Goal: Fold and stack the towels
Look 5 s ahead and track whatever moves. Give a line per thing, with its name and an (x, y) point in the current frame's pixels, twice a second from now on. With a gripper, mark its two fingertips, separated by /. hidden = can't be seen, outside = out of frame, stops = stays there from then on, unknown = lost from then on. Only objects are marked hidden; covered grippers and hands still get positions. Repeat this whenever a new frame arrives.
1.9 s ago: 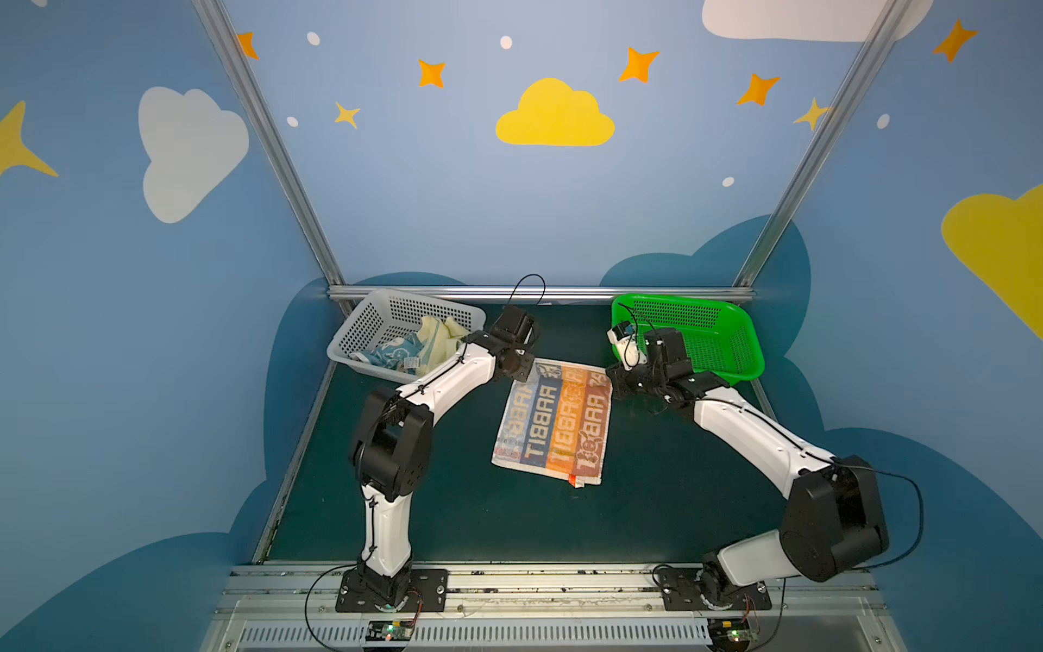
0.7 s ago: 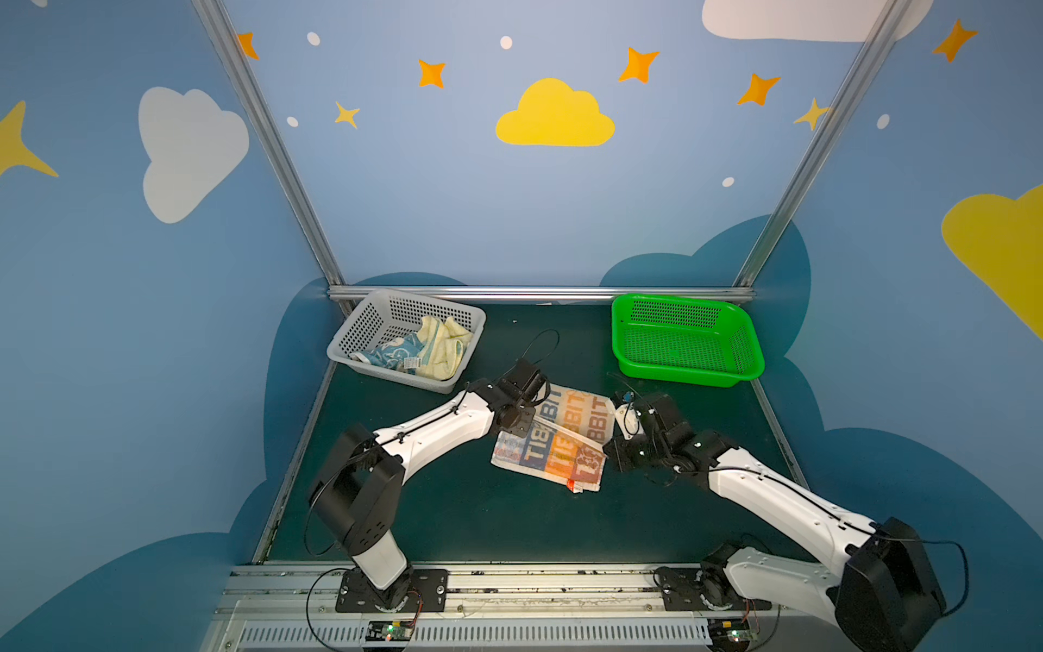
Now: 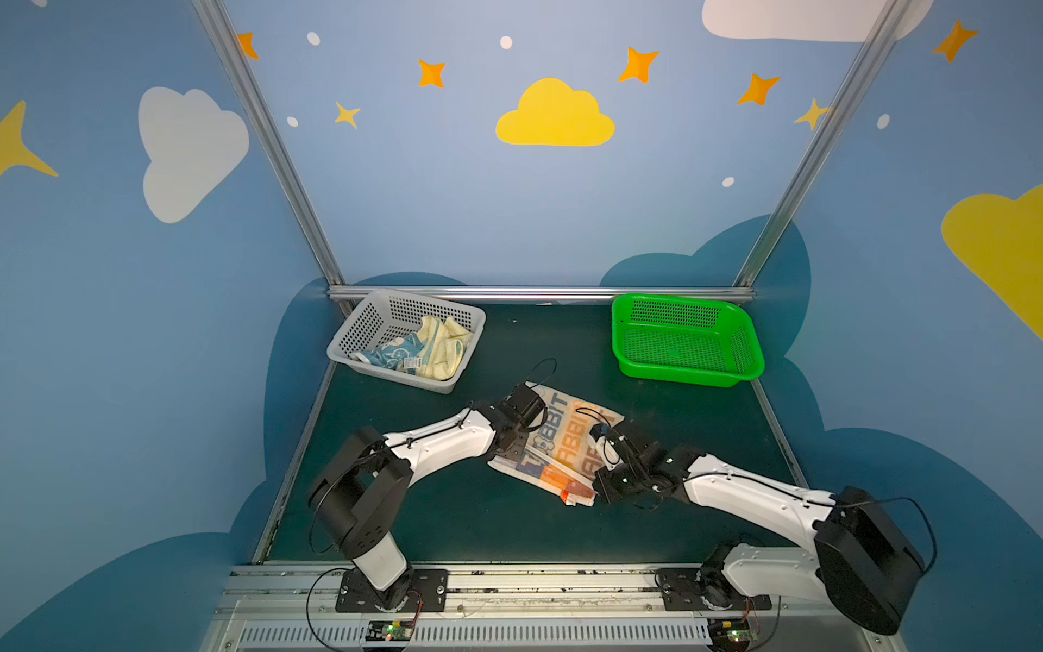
left gripper: (512, 455)/(517, 456) (501, 456)/(508, 458) (506, 443)/(517, 444) (521, 416)/(534, 418) (531, 394)/(545, 395) (531, 398)/(543, 399) (532, 398)/(540, 399) (533, 398)/(538, 399) (533, 397)/(538, 399) (535, 394)/(539, 396) (530, 387)/(535, 389)
right gripper: (596, 484)/(598, 489) (589, 497)/(593, 505) (590, 470)/(597, 484) (605, 436)/(612, 451) (618, 415)/(626, 428) (621, 414)/(628, 426) (619, 413)/(625, 423) (618, 418)/(621, 423) (619, 420)/(622, 425) (614, 419)/(618, 424) (613, 404)/(616, 409)

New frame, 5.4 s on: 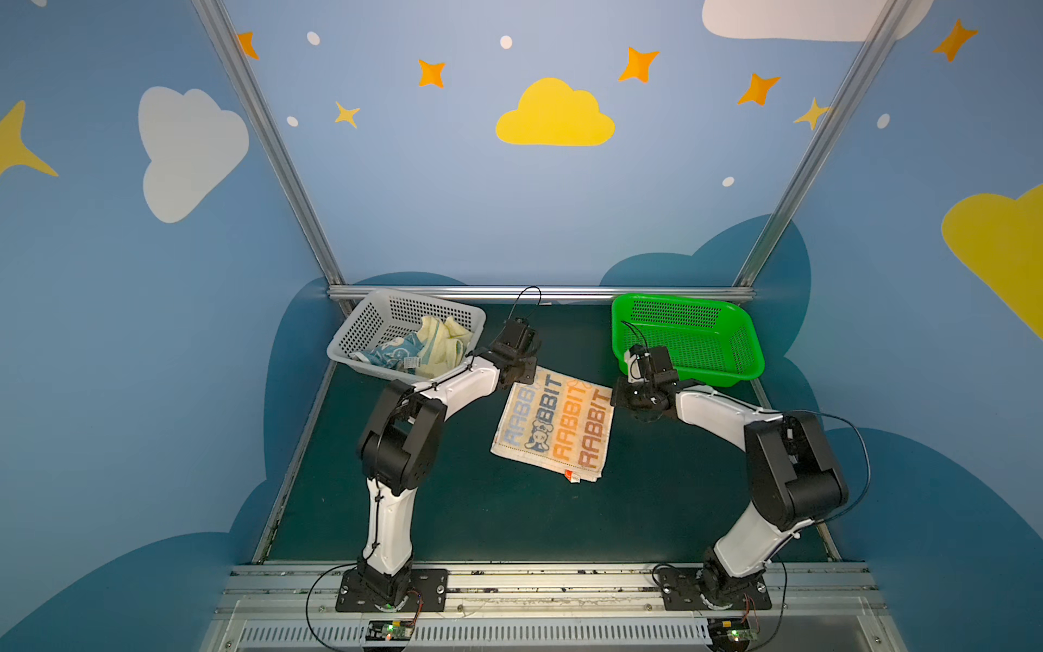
striped RABBIT towel: (554, 424) (554, 429) (552, 438) (549, 443) stops
left gripper: (526, 381)/(531, 383) (518, 403)/(523, 404) (517, 427)/(521, 429) (508, 445)/(513, 447) (517, 452)/(526, 448) (517, 466)/(526, 458) (512, 462)/(522, 451) (511, 456)/(518, 440) (510, 456)/(518, 443) (512, 454)/(517, 447) (512, 455)/(517, 452)
right gripper: (613, 394)/(616, 399) (613, 406)/(614, 411) (611, 437)/(613, 443) (614, 465)/(619, 476) (613, 469)/(618, 484) (587, 450)/(596, 466) (582, 452)/(592, 467) (585, 457)/(591, 469) (585, 459)/(589, 467) (589, 459)/(592, 465) (595, 463)/(598, 469)

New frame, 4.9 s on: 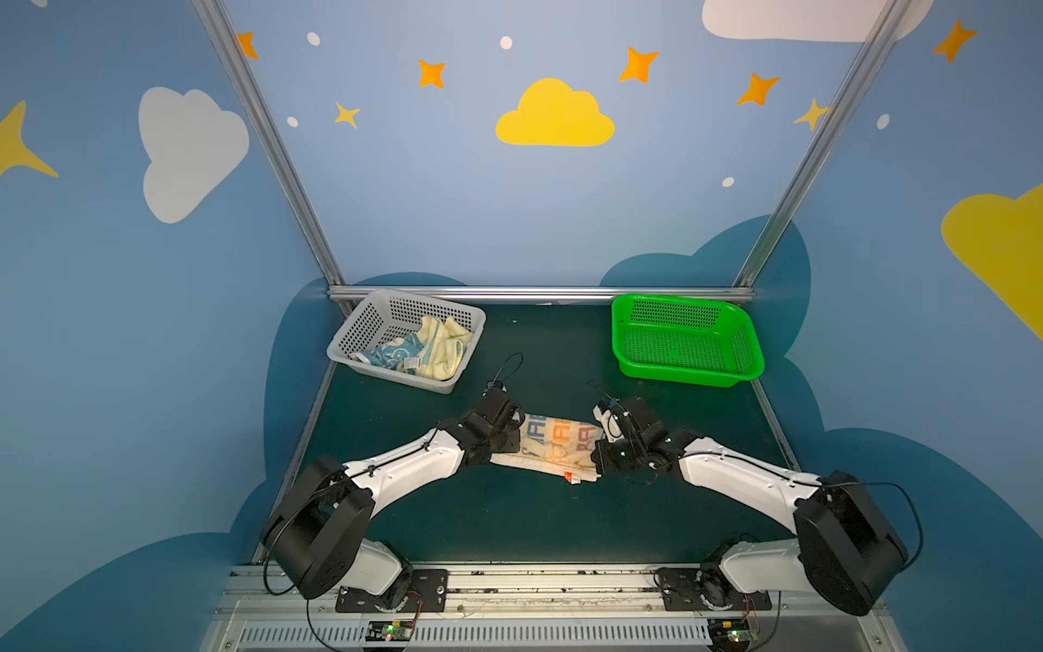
striped RABBIT towel: (549, 447) (556, 452) (556, 452) (556, 453) (554, 447) (551, 435) (556, 394) (583, 343) (608, 331) (638, 340) (660, 346)
left gripper: (513, 452)/(518, 448) (505, 466)/(511, 463) (501, 462)/(511, 457) (512, 459)/(523, 451) (517, 455)/(528, 443) (526, 447)/(535, 429) (517, 452)/(523, 430) (518, 449)/(520, 425) stops
right gripper: (593, 458)/(596, 465) (598, 476)/(603, 483) (593, 473)/(601, 485) (592, 459)/(600, 473) (580, 445)/(587, 455) (585, 434)/(588, 440) (583, 373)/(587, 380) (605, 324)/(607, 331) (629, 319)/(631, 326) (662, 333)/(664, 340) (683, 338)/(685, 346)

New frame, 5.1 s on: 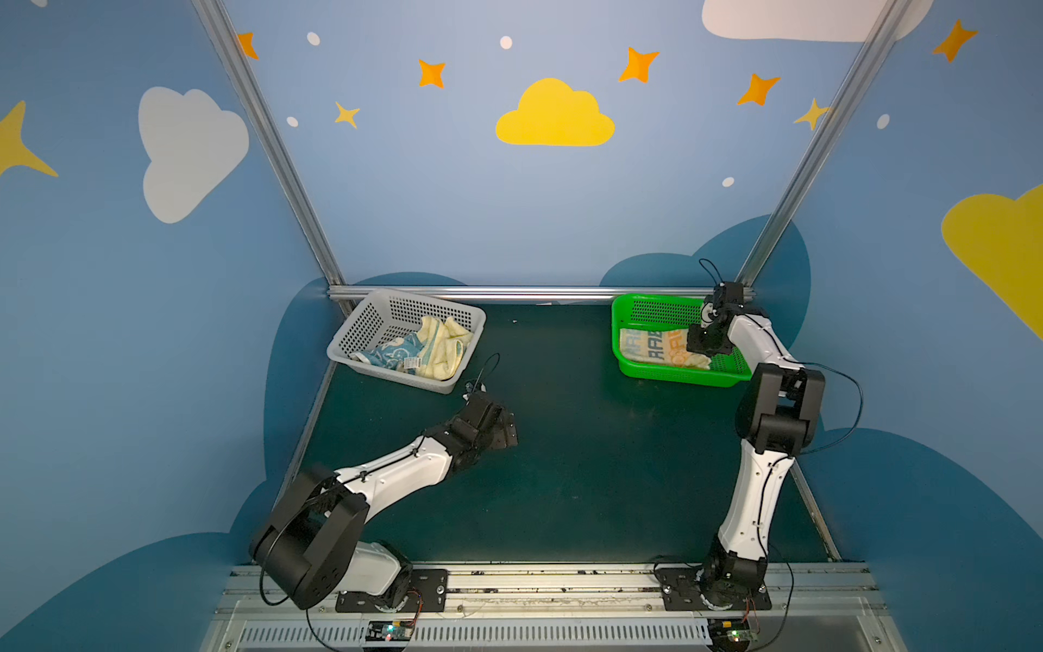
yellow and teal towel: (440, 347) (440, 347) (440, 347) (440, 347) (440, 347) (441, 349) (442, 350) (454, 349) (501, 366) (551, 397) (549, 395)
left gripper: (515, 447)/(513, 421) (513, 443)/(512, 419) (488, 402)/(489, 379) (441, 375)/(454, 357) (433, 355)/(449, 341) (448, 360)/(463, 350) (455, 361)/(463, 356) (471, 338)/(476, 335) (513, 323)/(514, 318) (550, 344)/(550, 339) (556, 347)/(556, 342)
right gripper: (688, 339)/(689, 347) (684, 334)/(684, 352) (646, 329)/(646, 350) (619, 355)/(621, 378) (578, 387)/(586, 409) (566, 393)/(575, 414) (556, 396)/(566, 417) (546, 391)/(557, 413) (540, 388)/(555, 411) (548, 408)/(565, 428) (546, 417)/(561, 434)

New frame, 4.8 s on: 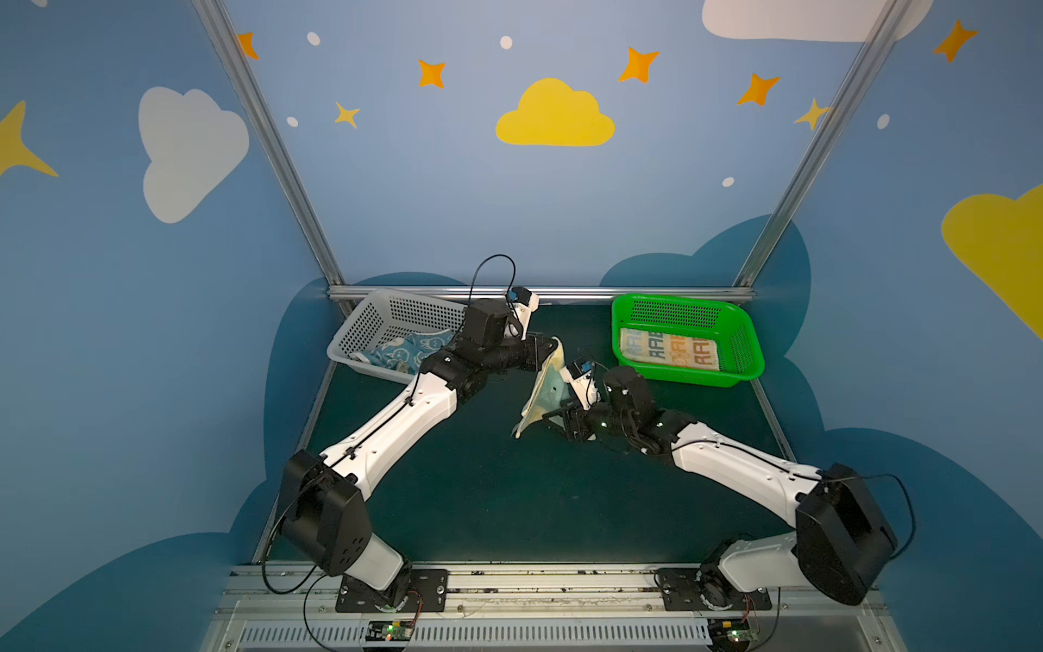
yellow and teal towel: (549, 394) (547, 396) (541, 391) (540, 404) (541, 406) (546, 407) (546, 407) (547, 405) (549, 405) (564, 395) (578, 388)
left gripper: (556, 347)/(556, 342) (555, 347)/(555, 342) (546, 346)/(546, 341) (546, 351)/(546, 346) (544, 354)/(545, 349) (556, 359)/(558, 354) (561, 358)/(562, 353) (561, 352)/(562, 348) (564, 356)/(568, 343) (546, 385)/(555, 365) (545, 439)/(555, 419)
right gripper: (551, 417)/(567, 435) (537, 414)/(550, 431) (550, 395)/(560, 414) (563, 398)/(574, 419) (569, 402)/(581, 424) (572, 410)/(586, 431) (569, 397)/(580, 417) (567, 394)/(576, 407) (565, 373)/(571, 381) (571, 348)/(575, 355) (578, 338)/(581, 344)

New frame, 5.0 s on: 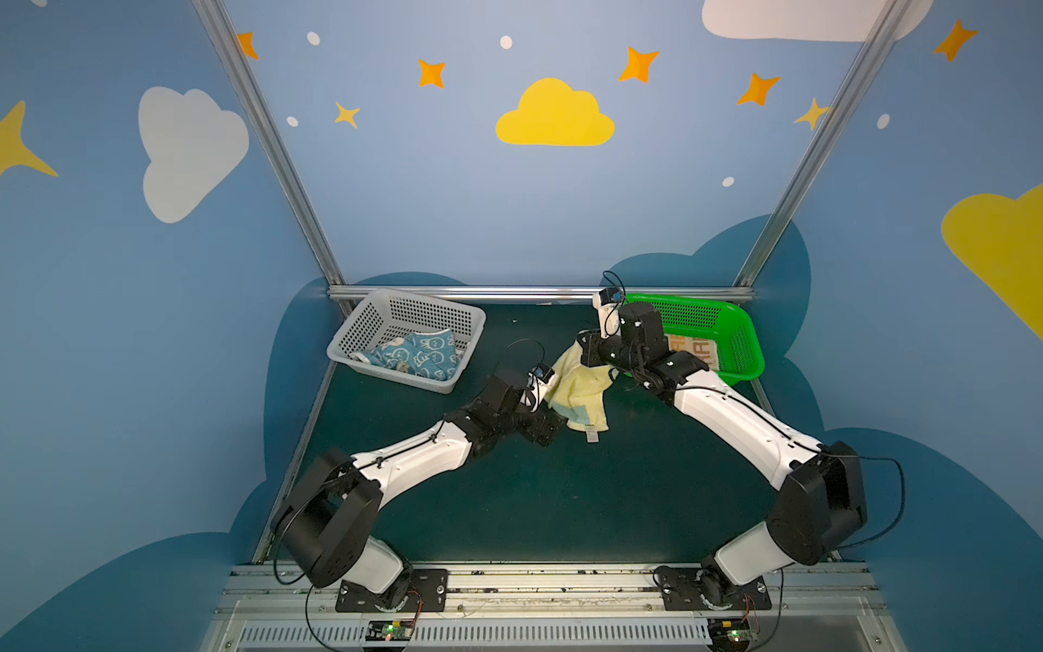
yellow and teal towel: (579, 388) (582, 390) (585, 390) (567, 399) (558, 405) stops
left gripper: (546, 443)/(556, 424) (554, 429)/(564, 410) (553, 409)/(559, 397) (531, 414)/(536, 409) (524, 422)/(529, 419) (525, 418)/(531, 417) (526, 409)/(539, 409) (524, 405)/(538, 406) (522, 403)/(536, 404) (521, 409)/(535, 410) (528, 415)/(536, 417)
right gripper: (579, 337)/(582, 344) (581, 341)/(584, 347) (590, 341)/(593, 348) (595, 373)/(598, 382) (587, 392)/(592, 405) (588, 404)/(596, 419) (582, 422)/(593, 435) (574, 424)/(584, 437) (578, 421)/(586, 431) (582, 410)/(588, 418) (583, 398)/(590, 407)

